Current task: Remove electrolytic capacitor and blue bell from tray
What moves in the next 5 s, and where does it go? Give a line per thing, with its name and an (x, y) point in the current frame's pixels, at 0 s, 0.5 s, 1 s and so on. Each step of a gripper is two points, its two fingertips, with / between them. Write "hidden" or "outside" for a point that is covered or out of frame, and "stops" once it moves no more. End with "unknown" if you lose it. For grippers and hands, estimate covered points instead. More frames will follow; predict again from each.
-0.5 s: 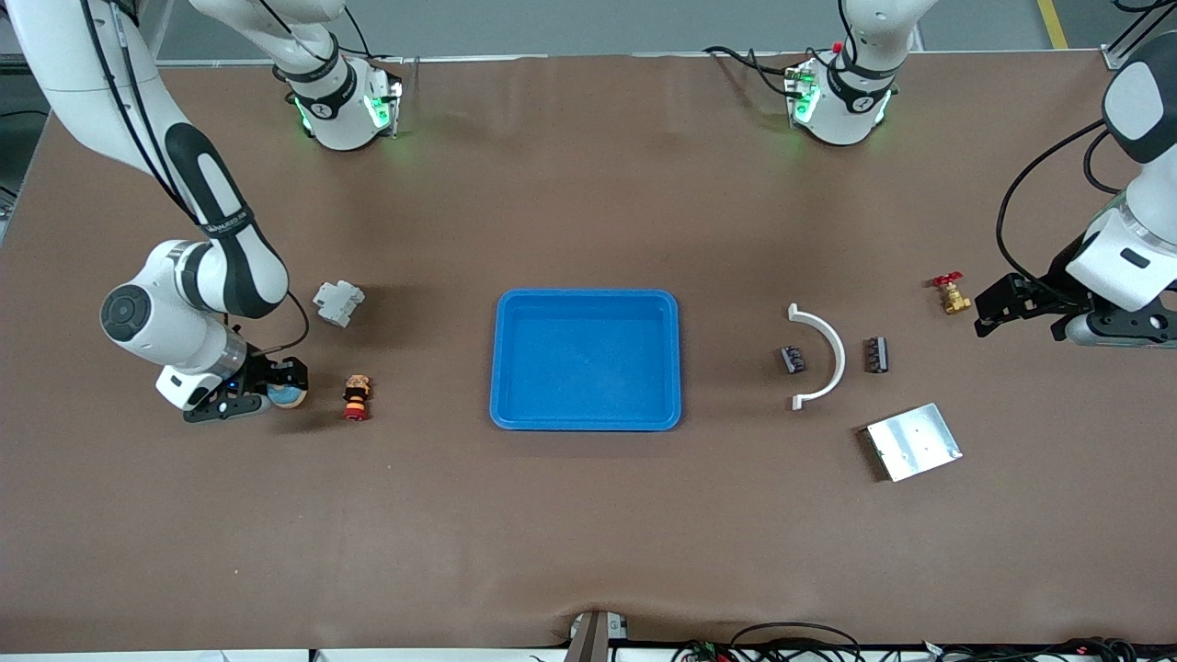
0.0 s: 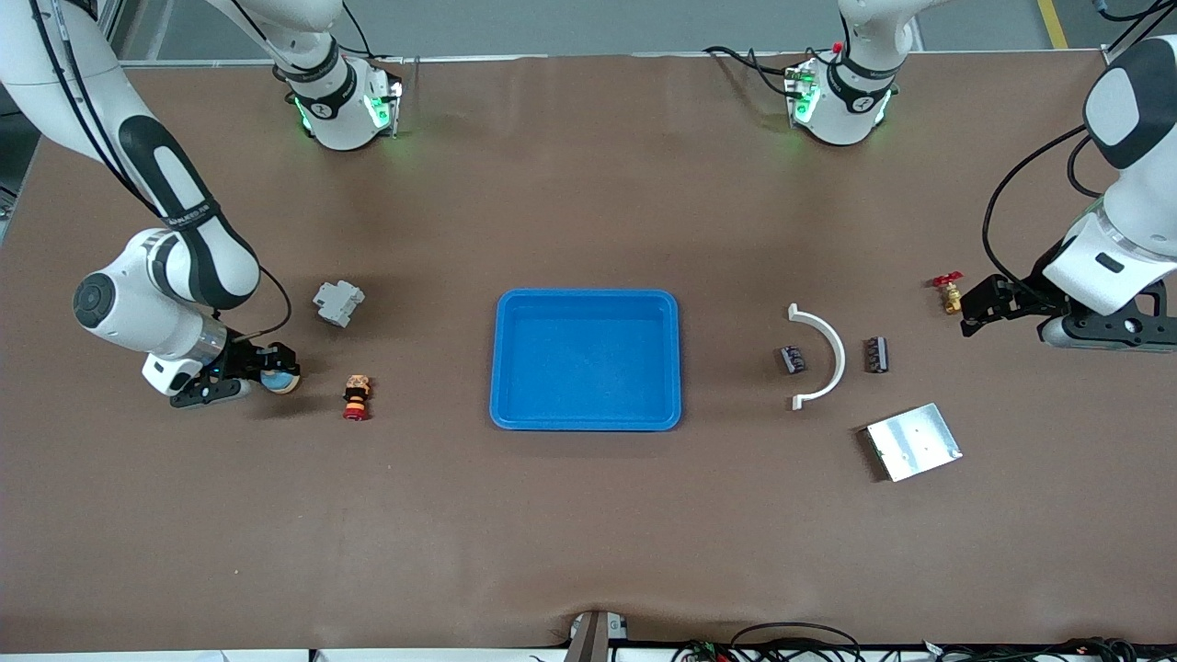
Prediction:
robot's left gripper: (967, 332)/(1037, 336) (962, 330)/(1033, 333) (963, 330)/(1034, 333) (971, 314)/(1043, 317) (976, 306)/(1049, 308) (985, 300)/(1060, 302) (999, 250)/(1077, 253) (990, 249)/(1067, 253) (982, 247)/(1059, 251) (982, 244)/(1059, 247) (980, 248)/(1054, 241)
robot's right gripper: (265, 377)/(295, 370) (272, 379)/(301, 371) (277, 386)/(308, 377) (278, 386)/(308, 377) (277, 387)/(307, 378) (266, 389)/(309, 376) (247, 377)/(291, 365) (223, 362)/(272, 354) (217, 344)/(272, 340) (203, 331)/(264, 333) (170, 325)/(235, 327)

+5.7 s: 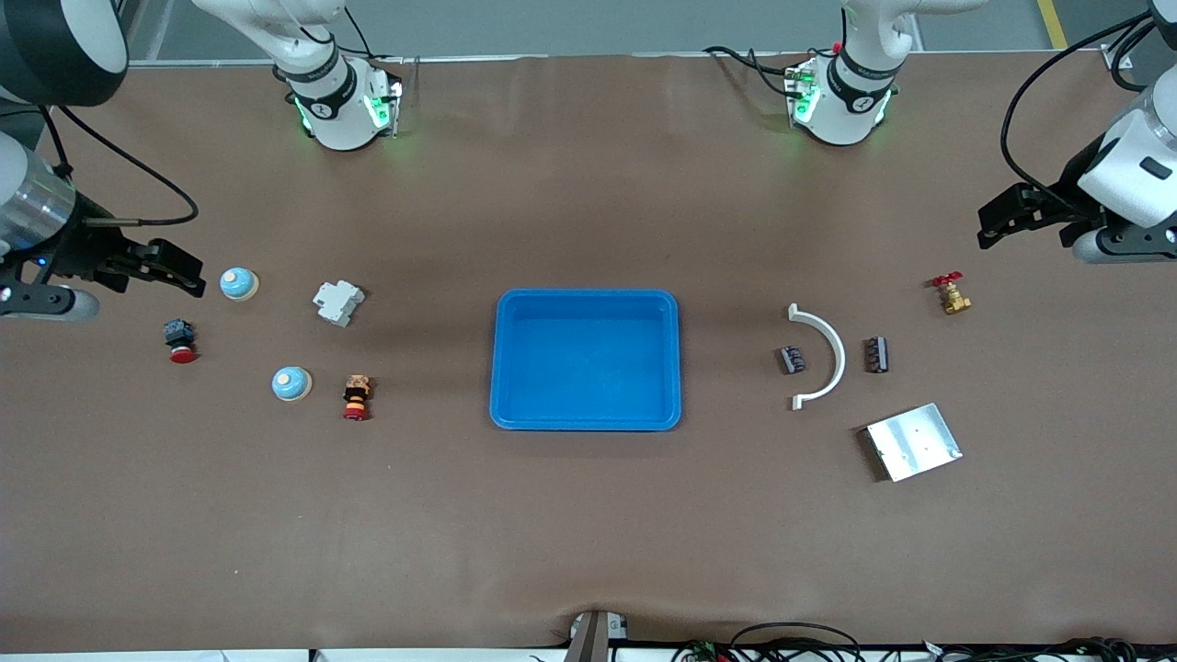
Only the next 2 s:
robot's right gripper: (130, 286)/(201, 290) (95, 269)/(169, 272) (92, 245)/(160, 248) (81, 236)/(151, 239) (65, 237)/(139, 240)

